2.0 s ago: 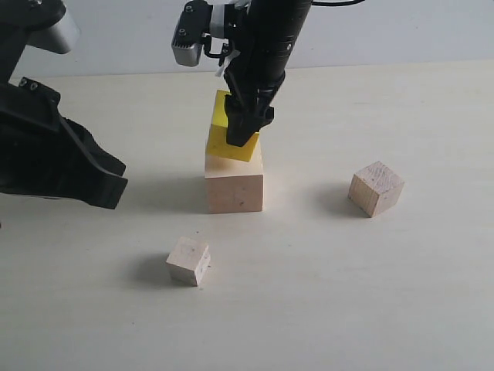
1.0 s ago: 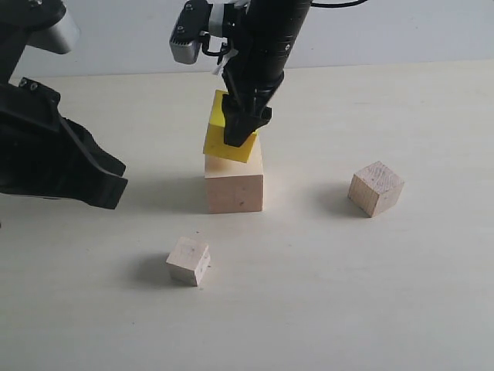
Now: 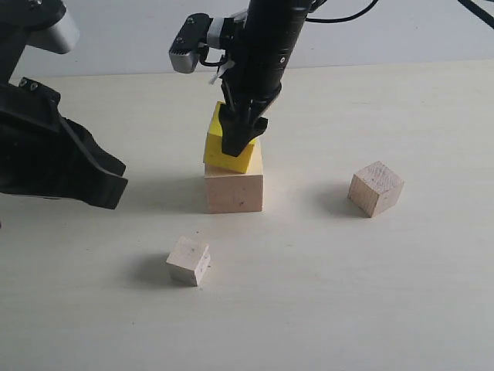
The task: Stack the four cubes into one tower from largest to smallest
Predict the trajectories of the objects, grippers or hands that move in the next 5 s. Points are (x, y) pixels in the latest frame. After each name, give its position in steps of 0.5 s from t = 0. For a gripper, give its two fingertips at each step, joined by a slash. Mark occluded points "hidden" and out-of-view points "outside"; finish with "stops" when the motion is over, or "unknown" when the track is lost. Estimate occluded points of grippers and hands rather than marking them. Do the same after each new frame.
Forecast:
robot's left gripper: (120, 176)/(121, 176) (120, 176)/(121, 176) (121, 176)/(121, 176) (122, 173)/(123, 173) (125, 159)/(126, 159) (128, 133)/(129, 134) (159, 142)/(160, 142) (186, 142)/(186, 142) (198, 147)/(198, 147) (207, 154)/(208, 154) (203, 148)/(203, 148)
robot's right gripper: (227, 154)/(236, 122) (225, 155)/(236, 122) (222, 152)/(238, 116) (236, 106)/(257, 79) (235, 90)/(235, 90) (310, 103)/(311, 103) (285, 119)/(286, 119) (279, 133)/(279, 133) (278, 132)/(278, 132) (278, 133)/(278, 133) (277, 138)/(277, 138)

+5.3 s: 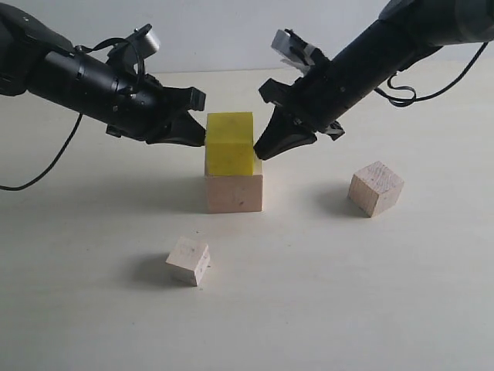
robot's left gripper: (204, 140)/(204, 140) (206, 141)/(206, 141) (206, 142)/(207, 142) (207, 137)/(208, 137) (206, 136)/(207, 136) (204, 137)/(205, 137) (196, 136)/(196, 136) (173, 124)/(174, 124) (166, 139)/(166, 139) (165, 131)/(165, 131) (166, 132)/(166, 132)
robot's right gripper: (258, 155)/(258, 155) (259, 154)/(259, 154) (257, 147)/(257, 147) (256, 146)/(256, 146) (255, 145)/(255, 145) (255, 145)/(255, 145) (259, 147)/(259, 147) (310, 85)/(311, 85) (357, 81)/(357, 81) (377, 121)/(381, 121) (361, 148)/(401, 139)

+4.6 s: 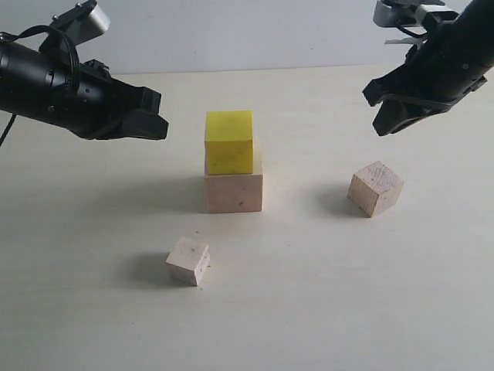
medium wooden cube: (376, 189) (376, 189) (376, 189) (376, 189) (378, 189) (381, 179) (322, 90) (288, 80) (261, 91) (238, 99) (232, 96)
robot's left gripper: (165, 131)/(165, 131) (166, 133)/(167, 133) (166, 133)/(167, 133) (167, 134)/(167, 134) (167, 134)/(167, 134) (170, 141)/(171, 141) (168, 120)/(168, 120) (171, 123)/(171, 123) (174, 130)/(175, 130) (176, 134)/(176, 134) (176, 134)/(177, 134)
robot's right gripper: (375, 130)/(386, 128) (359, 157)/(399, 148) (354, 185)/(392, 177) (353, 195)/(388, 187) (361, 196)/(391, 187) (363, 184)/(394, 176) (320, 76)/(344, 66) (261, 88)/(277, 61) (236, 101)/(243, 69) (236, 120)/(239, 89) (225, 102)/(229, 71)

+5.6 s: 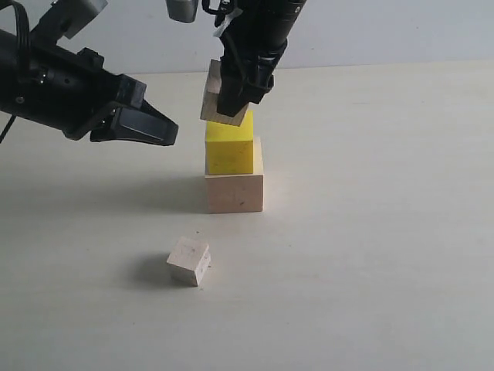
medium wooden cube: (225, 93) (226, 95) (226, 97) (227, 99) (229, 99) (230, 98) (228, 100) (227, 106) (226, 110) stops
robot's right gripper: (221, 114)/(224, 81) (222, 114)/(226, 81) (223, 118)/(226, 86) (223, 120)/(227, 88) (227, 119)/(230, 87) (227, 119)/(230, 87) (224, 119)/(228, 88) (221, 127)/(228, 91) (219, 127)/(228, 91) (218, 102)/(229, 63) (246, 54)/(250, 47)

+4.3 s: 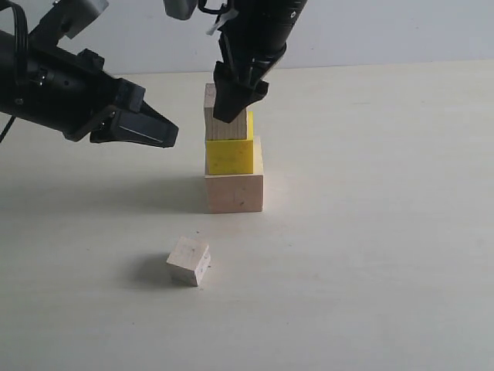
robot's left gripper: (177, 138)/(177, 138) (177, 138)/(177, 138) (176, 138)/(177, 138) (175, 135)/(176, 135) (161, 175)/(162, 175) (159, 202)/(159, 202) (169, 241)/(202, 249) (165, 252)/(208, 264) (171, 242)/(212, 256) (171, 252)/(212, 266) (174, 246)/(215, 260)
robot's right gripper: (218, 119)/(229, 82) (224, 77)/(241, 43) (255, 38)/(255, 38) (336, 38)/(336, 38) (410, 94)/(410, 94) outside outside outside outside stops

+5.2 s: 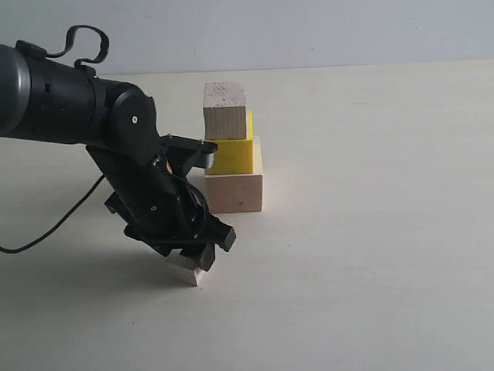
small wooden cube: (188, 261) (188, 261) (188, 261) (187, 248) (185, 223) (184, 157) (183, 90) (188, 35) (216, 25) (216, 38) (215, 51)
robot's left gripper: (173, 253)/(213, 268) (173, 258)/(213, 273) (173, 261)/(213, 276) (178, 262)/(208, 273) (185, 226)/(215, 239) (136, 193)/(163, 209) (172, 63)/(192, 72) (193, 28)/(211, 31) (231, 15)/(240, 28) (231, 34)/(238, 50) (231, 45)/(236, 68)

